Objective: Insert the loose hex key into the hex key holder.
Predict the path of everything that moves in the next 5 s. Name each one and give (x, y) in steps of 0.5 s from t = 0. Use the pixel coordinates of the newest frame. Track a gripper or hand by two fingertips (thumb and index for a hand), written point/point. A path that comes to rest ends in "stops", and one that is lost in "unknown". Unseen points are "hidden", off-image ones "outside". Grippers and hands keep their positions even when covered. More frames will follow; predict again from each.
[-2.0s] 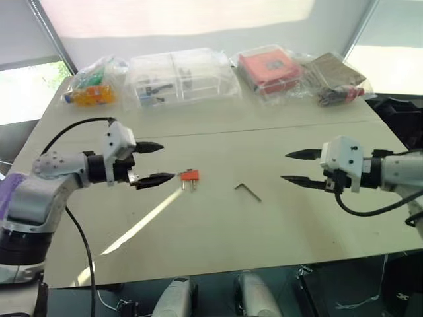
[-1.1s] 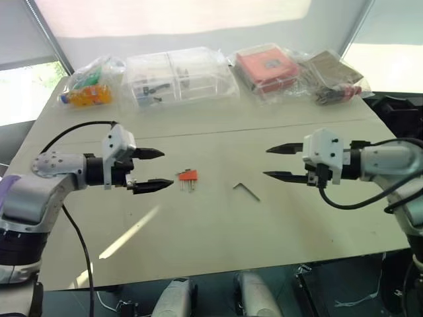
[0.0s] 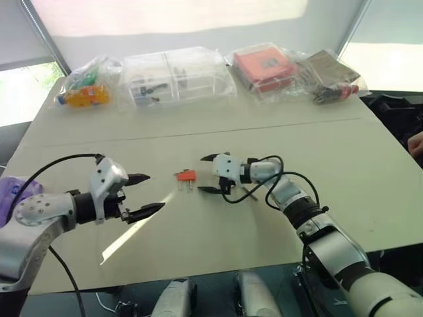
orange hex key holder: (188, 178) (182, 180) (180, 180) (178, 180) (197, 168) (204, 143) (204, 131) (204, 133) (204, 134) stops
left gripper: (151, 177)/(166, 203) (141, 183)/(157, 208) (141, 178)/(158, 203) (139, 177)/(158, 202) (151, 153)/(169, 177) (192, 121)/(206, 144) (203, 119)/(218, 142) (206, 117)/(218, 137) (206, 122)/(216, 138) (207, 128)/(214, 138) (208, 131)/(213, 138)
right gripper: (200, 159)/(197, 188) (192, 159)/(188, 187) (188, 160)/(184, 186) (184, 169)/(182, 183) (202, 160)/(201, 171) (209, 134)/(210, 146) (211, 123)/(211, 136) (212, 125)/(214, 139) (225, 122)/(221, 143) (237, 120)/(228, 148) (254, 137)/(240, 165)
human hand: (412, 156)/(410, 151) (407, 153)/(405, 148) (404, 152)/(401, 147) (403, 153)/(401, 148) (412, 158)/(408, 153) (403, 151)/(400, 146) (405, 152)/(403, 147) (406, 153)/(402, 147) (405, 152)/(402, 146) stops

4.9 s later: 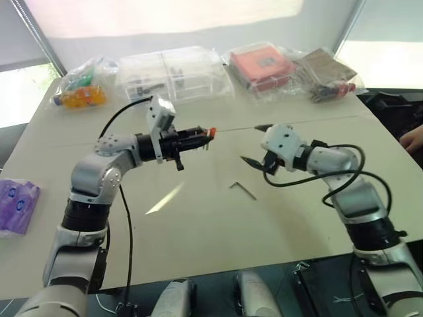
orange hex key holder: (205, 137) (204, 137) (204, 138) (202, 137) (210, 130) (217, 122) (219, 119) (219, 118) (218, 118) (220, 121) (254, 152)
L-shaped metal hex key: (243, 190) (246, 190) (245, 190) (249, 176) (237, 133) (226, 90) (223, 83) (223, 85) (224, 93) (226, 116) (259, 152)
left gripper: (208, 131)/(213, 138) (208, 131)/(213, 138) (208, 132)/(213, 139) (206, 131)/(211, 138) (213, 124)/(218, 130) (221, 116)/(226, 122) (223, 112)/(228, 118) (222, 110)/(229, 116) (221, 110)/(227, 115) (222, 114)/(228, 118) (256, 145)/(261, 148)
right gripper: (254, 127)/(240, 157) (252, 173)/(239, 197) (248, 179)/(238, 193) (246, 171)/(245, 174) (237, 126)/(235, 130) (228, 82)/(225, 86) (226, 75)/(222, 79) (225, 77)/(221, 81) (226, 83)/(223, 87) (282, 134)/(262, 146) (314, 147)/(287, 160)
human hand: (405, 152)/(402, 146) (398, 141)/(393, 137) (387, 118)/(378, 118) (382, 117)/(374, 121) stops

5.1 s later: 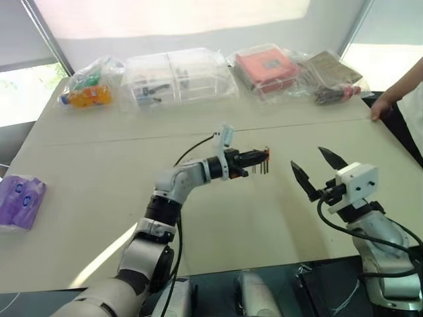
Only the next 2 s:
orange hex key holder: (262, 159) (254, 175) (235, 167) (217, 169) (206, 168)
L-shaped metal hex key: (267, 159) (259, 175) (239, 167) (220, 169) (209, 168)
left gripper: (264, 152)/(269, 155) (257, 166)/(260, 168) (246, 165)/(251, 168) (225, 159)/(230, 161) (200, 158)/(215, 150)
right gripper: (318, 147)/(291, 160) (313, 153)/(286, 165) (309, 149)/(282, 164) (301, 133)/(276, 151) (295, 123)/(272, 142)

